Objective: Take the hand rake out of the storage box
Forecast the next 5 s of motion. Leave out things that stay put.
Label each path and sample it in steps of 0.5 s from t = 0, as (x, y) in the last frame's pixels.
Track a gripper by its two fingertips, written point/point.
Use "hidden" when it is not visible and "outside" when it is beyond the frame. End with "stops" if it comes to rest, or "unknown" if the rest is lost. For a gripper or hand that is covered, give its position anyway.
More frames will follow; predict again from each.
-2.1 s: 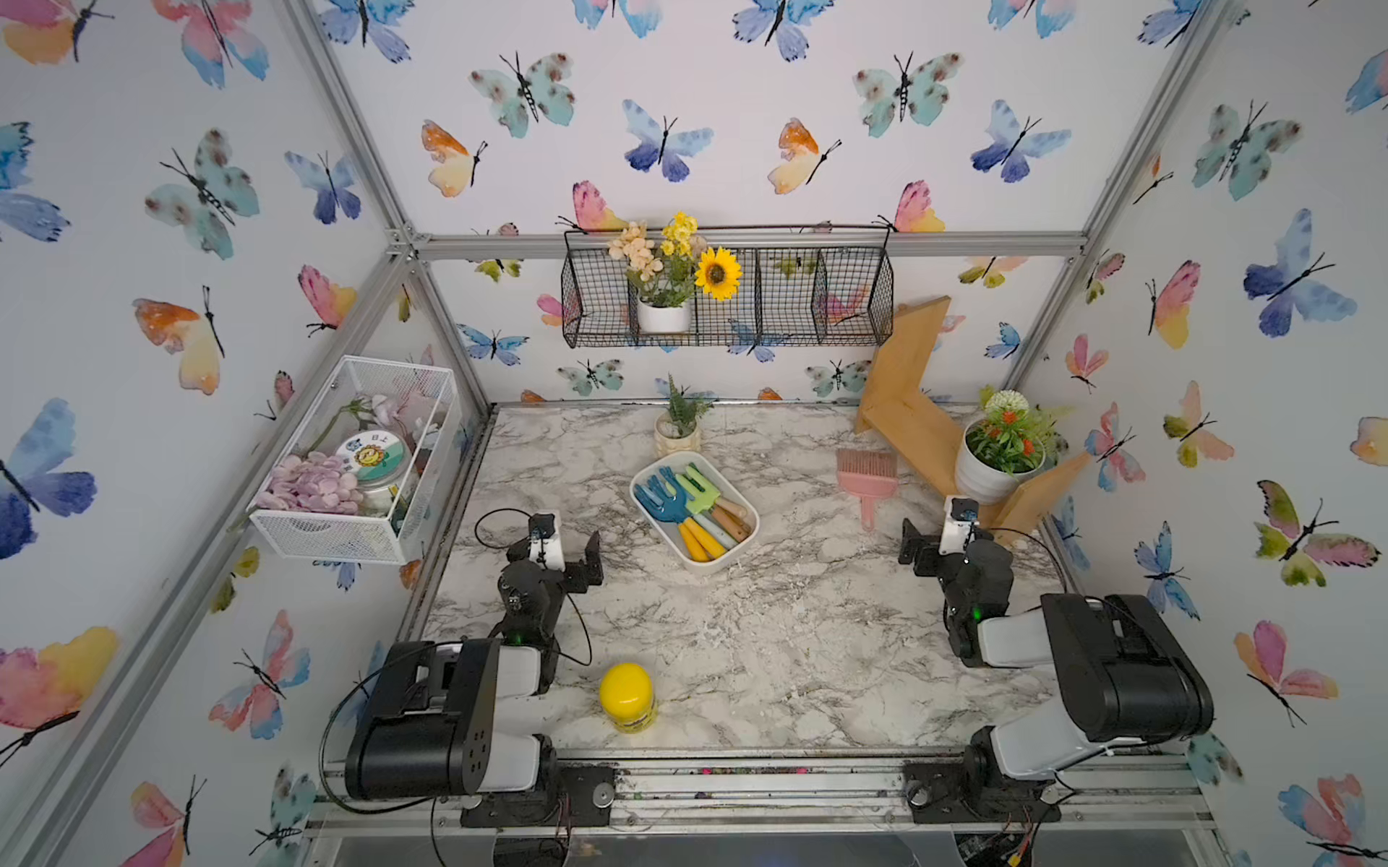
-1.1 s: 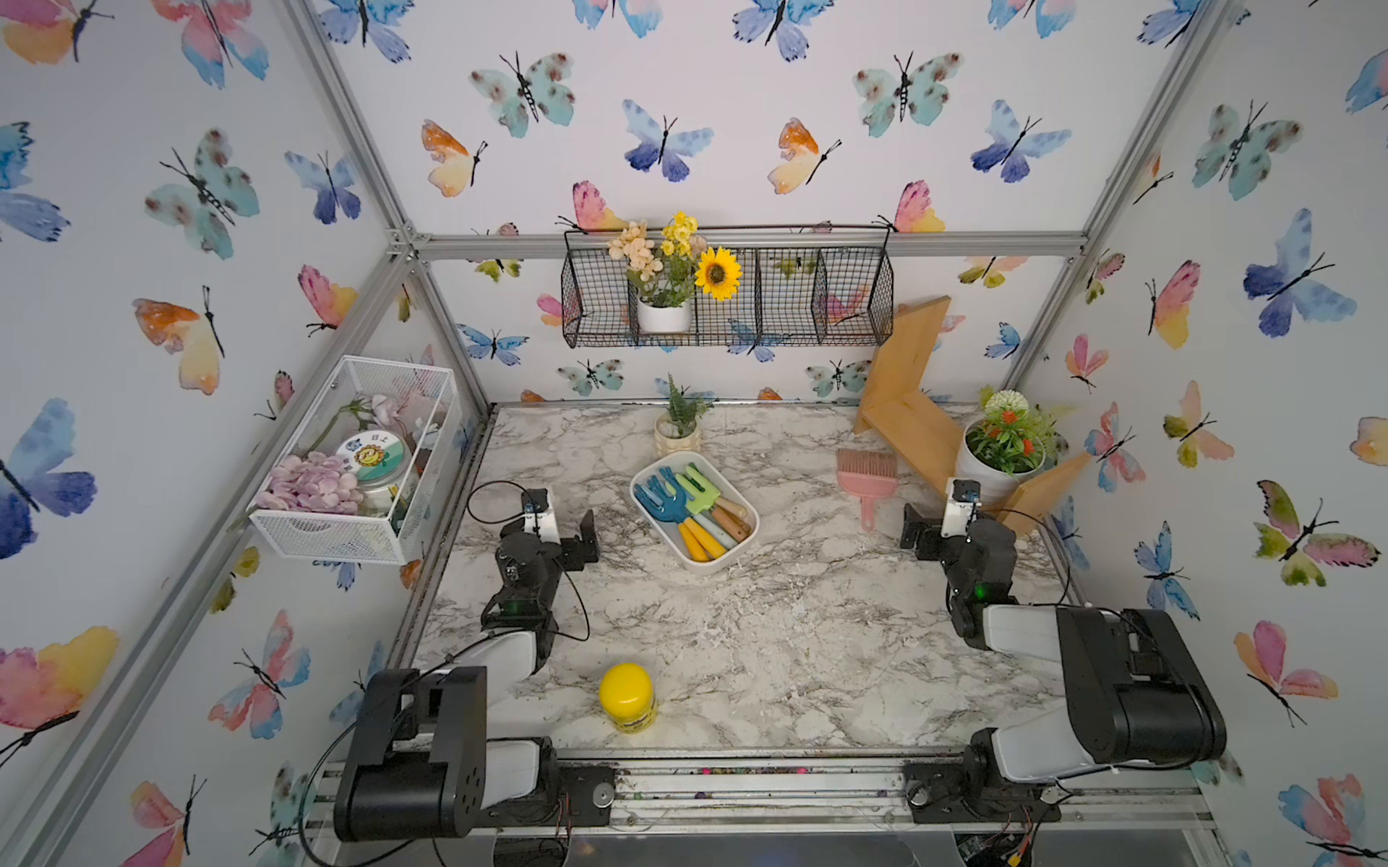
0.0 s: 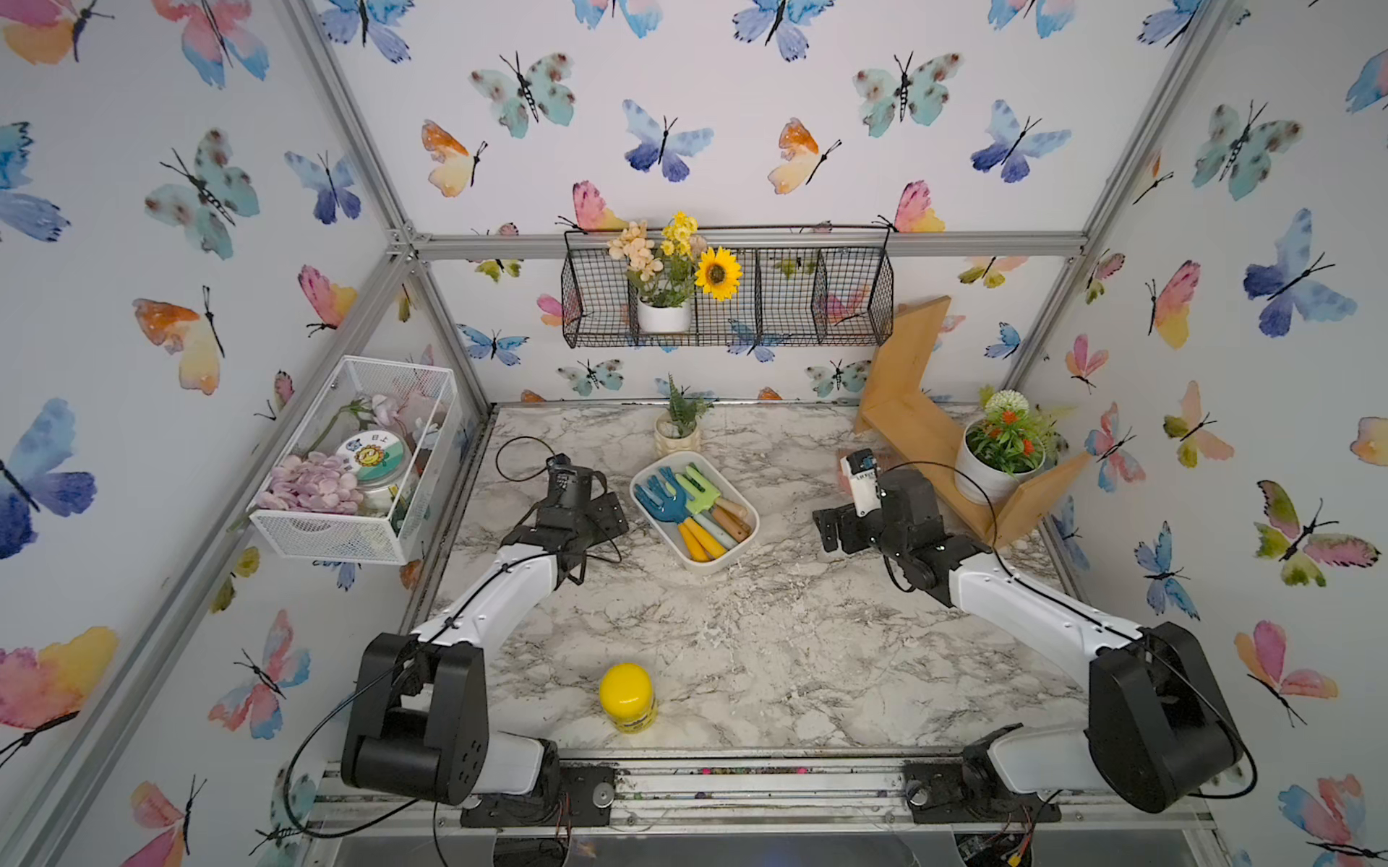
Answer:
white storage box: (694, 509) (694, 509) (694, 509) (698, 509) (710, 513) (726, 517) (736, 507) stops
blue three-prong fork with yellow handle: (685, 512) (685, 512) (685, 512) (688, 512) (699, 513) (713, 514) (725, 504) stops
light green hand rake with wooden handle: (711, 501) (711, 501) (711, 501) (714, 502) (726, 508) (743, 515) (751, 509) stops
blue claw rake with yellow handle: (672, 518) (672, 518) (672, 518) (676, 518) (689, 518) (704, 517) (716, 506) stops
left gripper: (625, 531)/(614, 496) (651, 531)/(640, 499) (668, 529)/(659, 504) (671, 528)/(663, 505) (680, 523)/(673, 501) (693, 516)/(689, 495) (703, 505)/(701, 483) (697, 504)/(695, 481) (663, 498)/(659, 470) (660, 509)/(653, 480) (659, 509)/(653, 481)
right gripper: (826, 548)/(815, 514) (814, 556)/(801, 521) (807, 559)/(794, 525) (808, 560)/(795, 526) (808, 560)/(795, 526) (805, 557)/(793, 522) (788, 541)/(783, 506) (759, 535)/(750, 501) (728, 535)/(721, 503) stops

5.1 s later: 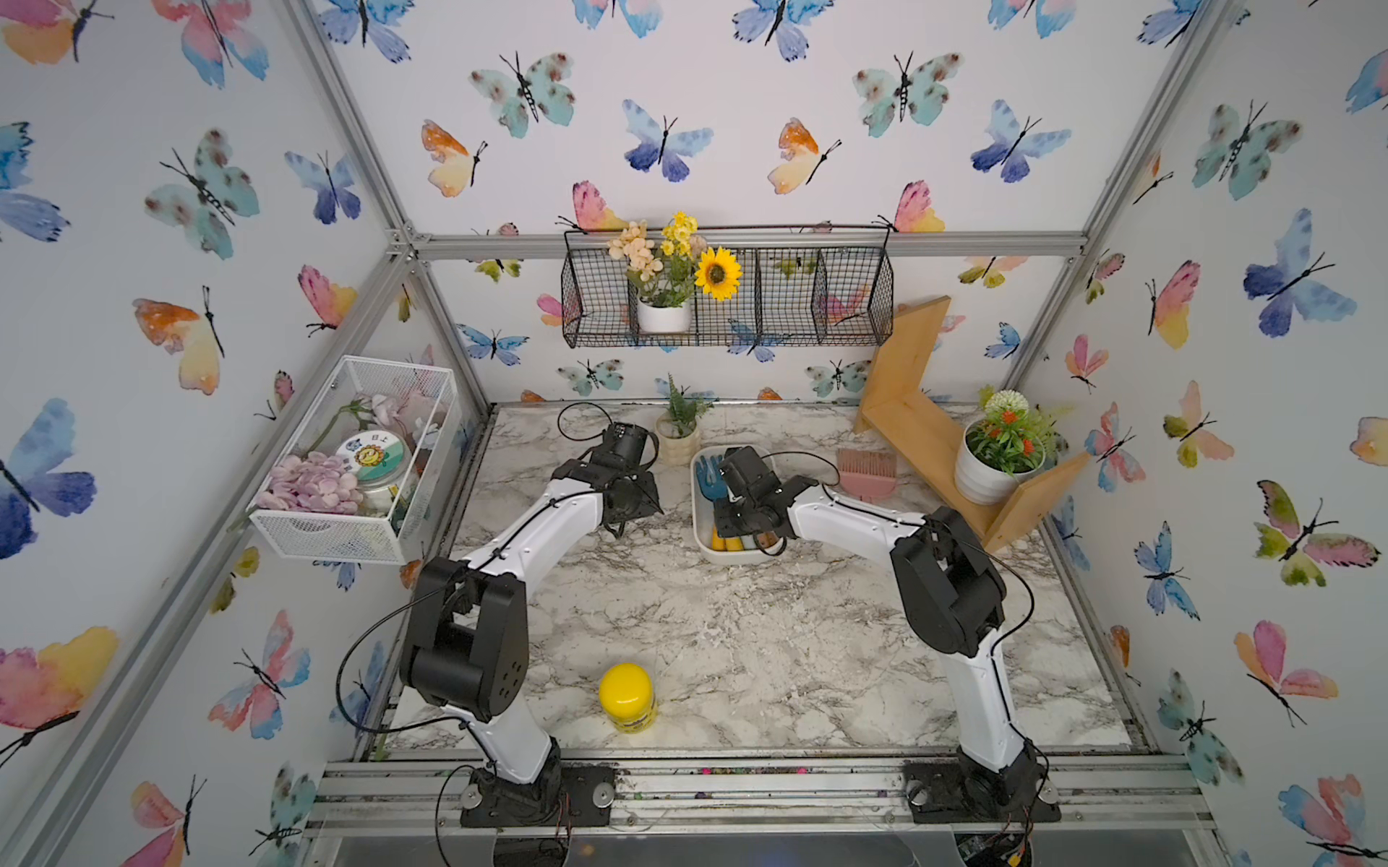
blue three-prong fork with yellow handle: (726, 501) (726, 501) (726, 501) (726, 501) (726, 501) (727, 501) (733, 502) (746, 538) (763, 620) (757, 628) (756, 632)
right gripper: (722, 533)/(716, 507) (722, 527)/(717, 499) (726, 518)/(721, 486) (723, 522)/(718, 492) (713, 527)/(706, 501) (714, 526)/(708, 502) (727, 522)/(722, 504) (746, 550)/(741, 536) (757, 631)/(755, 618) (750, 639)/(749, 626) (748, 642)/(748, 629)

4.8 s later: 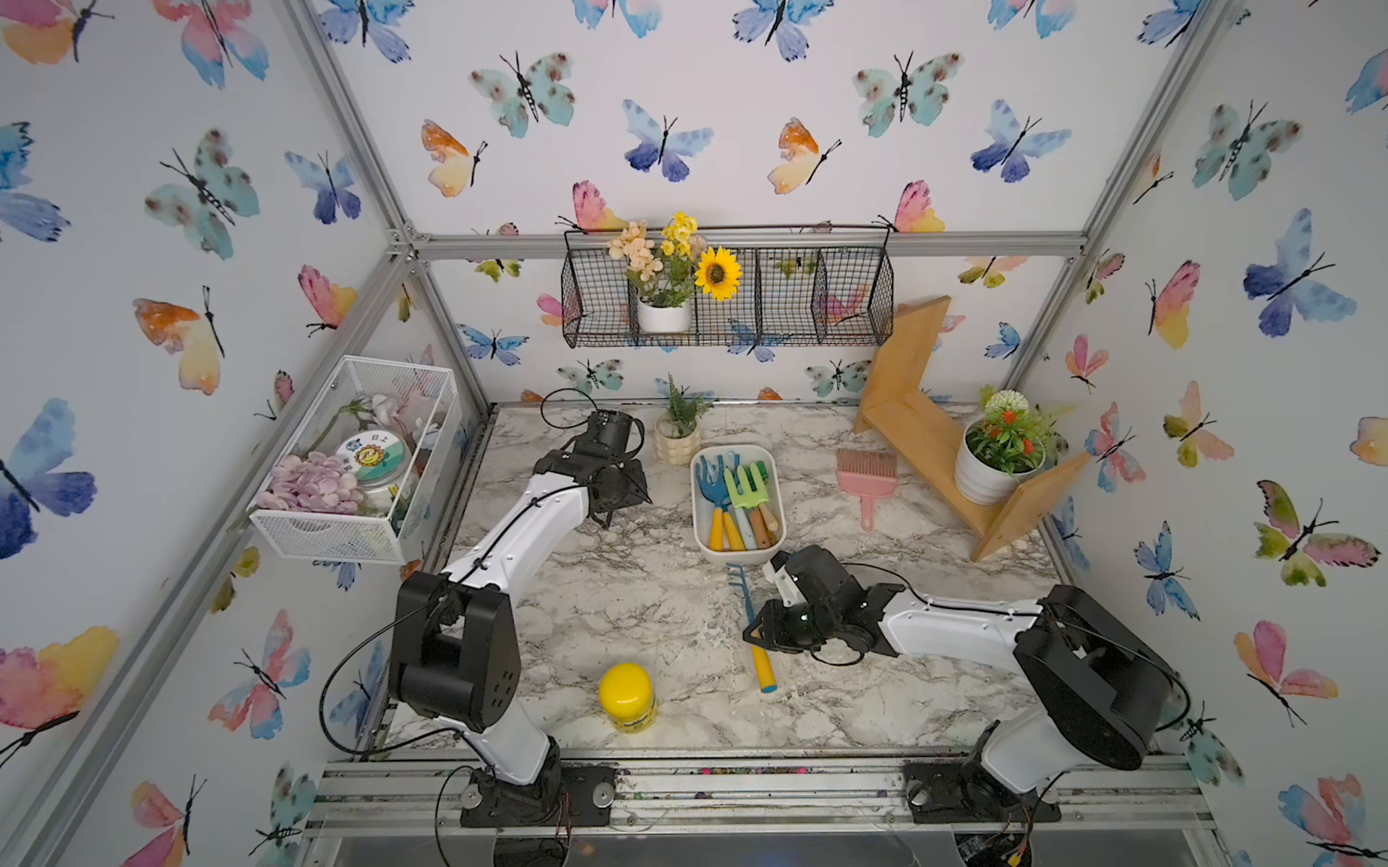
blue three-prong fork with yellow handle: (755, 631) (759, 633) (748, 627) (746, 627) (744, 628) (745, 629) (750, 629) (748, 619) (745, 607) stops
right gripper: (746, 642)/(746, 629) (750, 644)/(750, 631) (750, 633)/(754, 607) (746, 629)/(748, 594) (737, 639)/(736, 610) (731, 646)/(729, 620) (733, 646)/(731, 620) (732, 635)/(729, 609) (731, 622)/(728, 596) (735, 587)/(730, 558) (744, 521)/(740, 486)

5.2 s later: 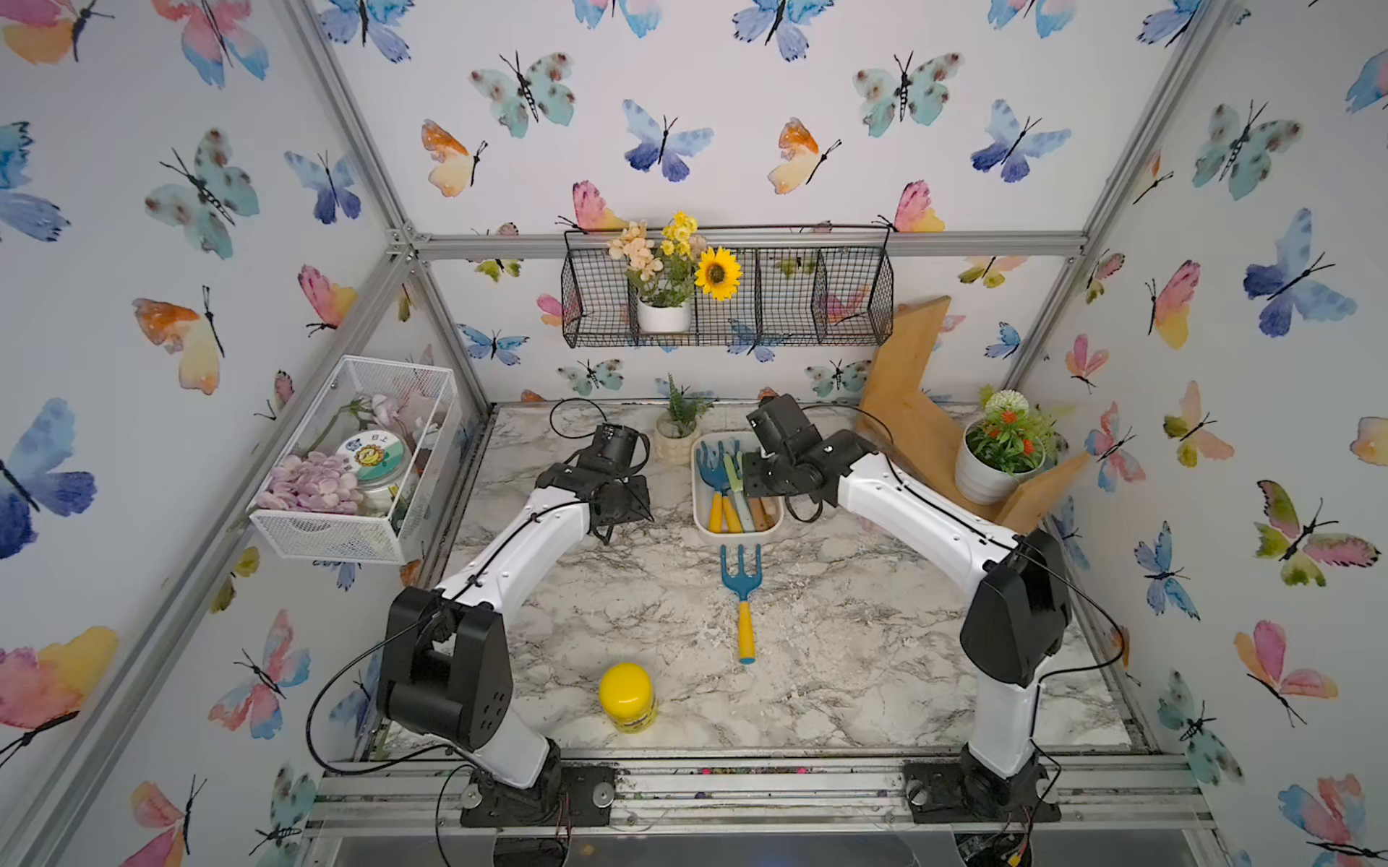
light green hand rake with wooden handle: (753, 490) (753, 490) (753, 490) (753, 490) (753, 489) (752, 482) (745, 474) (728, 477) (710, 480) stops
left gripper: (651, 516)/(644, 481) (651, 516)/(644, 481) (651, 515)/(645, 480) (652, 514)/(646, 480) (653, 514)/(646, 479) (656, 510)/(651, 476) (677, 494)/(671, 465) (709, 472)/(700, 453) (706, 470)/(696, 454) (683, 471)/(673, 457) (670, 475)/(662, 462)
right gripper: (748, 494)/(744, 457) (746, 503)/(740, 470) (742, 507)/(735, 475) (738, 511)/(731, 480) (736, 512)/(730, 482) (742, 499)/(738, 473) (744, 484)/(742, 463) (734, 486)/(735, 469) (727, 487)/(731, 466) (714, 491)/(720, 468) (703, 492)/(707, 470)

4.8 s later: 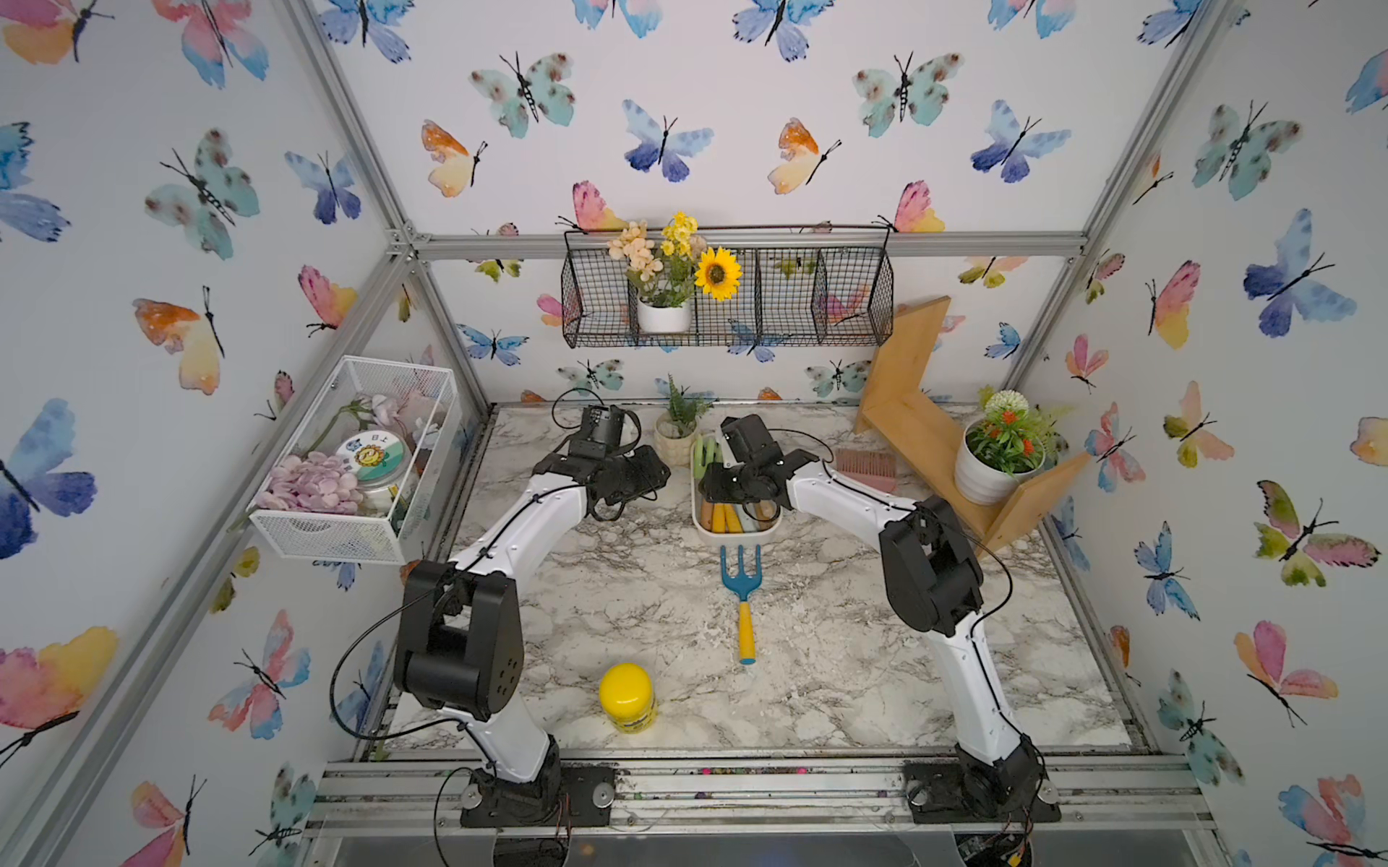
light green hand rake with wooden handle: (707, 481) (707, 481) (705, 481) (705, 479) (705, 479) (705, 483) (739, 451) (730, 448) (724, 438) stops
left gripper: (670, 475)/(662, 462) (670, 475)/(662, 462) (670, 475)/(662, 462) (666, 477)/(659, 462) (666, 477)/(659, 462) (666, 479)/(659, 464) (690, 471)/(682, 458) (713, 476)/(706, 465) (729, 483)/(720, 472) stops
right gripper: (703, 492)/(707, 470) (705, 492)/(707, 470) (703, 492)/(705, 470) (699, 492)/(701, 470) (700, 490)/(701, 472) (702, 496)/(702, 479) (733, 458)/(733, 447) (725, 453)/(723, 444) (720, 442)/(718, 433) stops

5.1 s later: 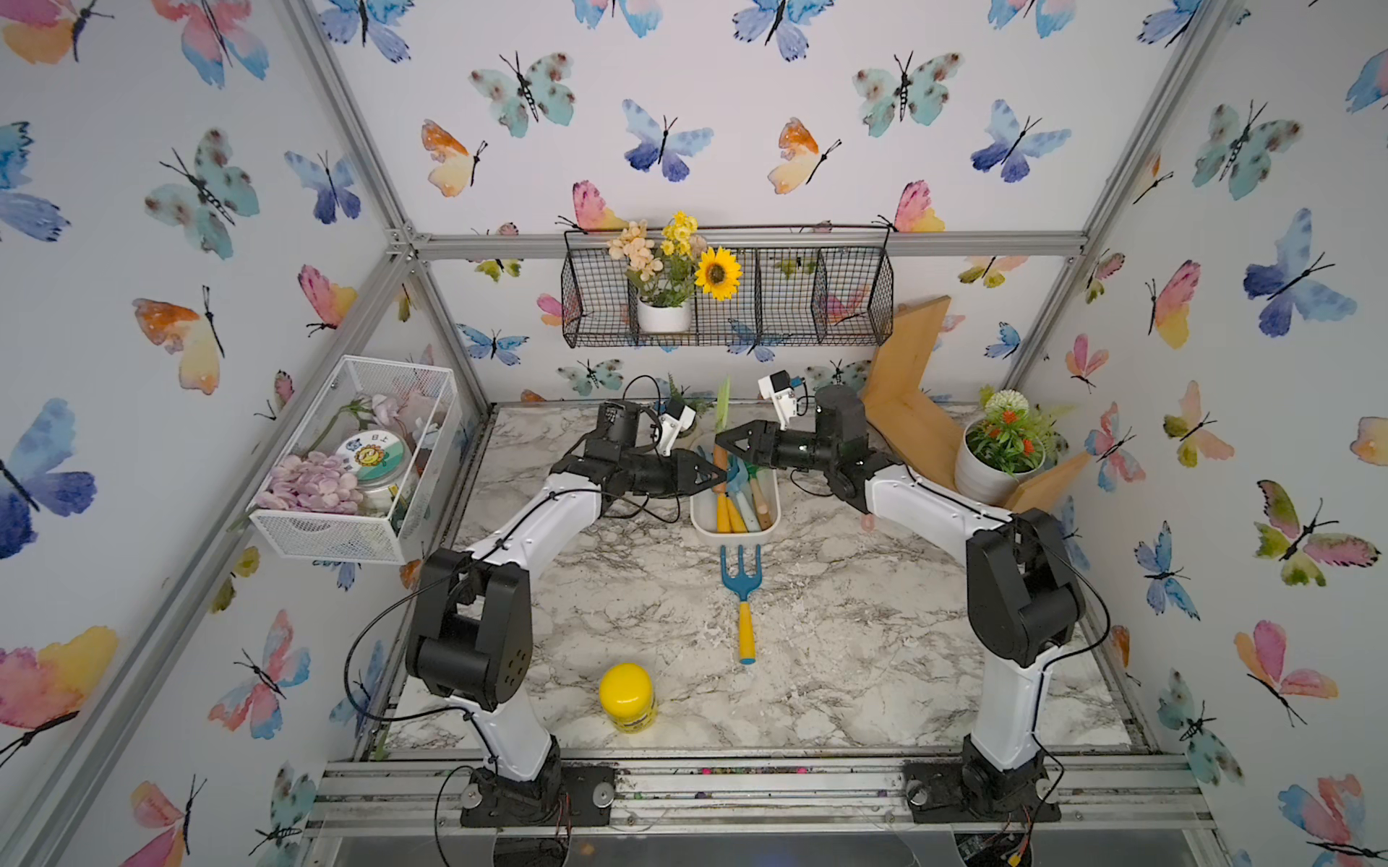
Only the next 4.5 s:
light green hand rake with wooden handle: (720, 438) (705, 449) (704, 452) (706, 460) (713, 469) (731, 466) (731, 467) (733, 470) (728, 470) (697, 469)
left gripper: (726, 477)/(720, 470) (707, 490)/(703, 475) (706, 494)/(702, 478) (706, 501)/(703, 483) (710, 506)/(707, 488) (727, 506)/(723, 489) (732, 503)/(729, 486) (736, 505)/(733, 488) (733, 505)/(731, 488) (706, 497)/(700, 486)

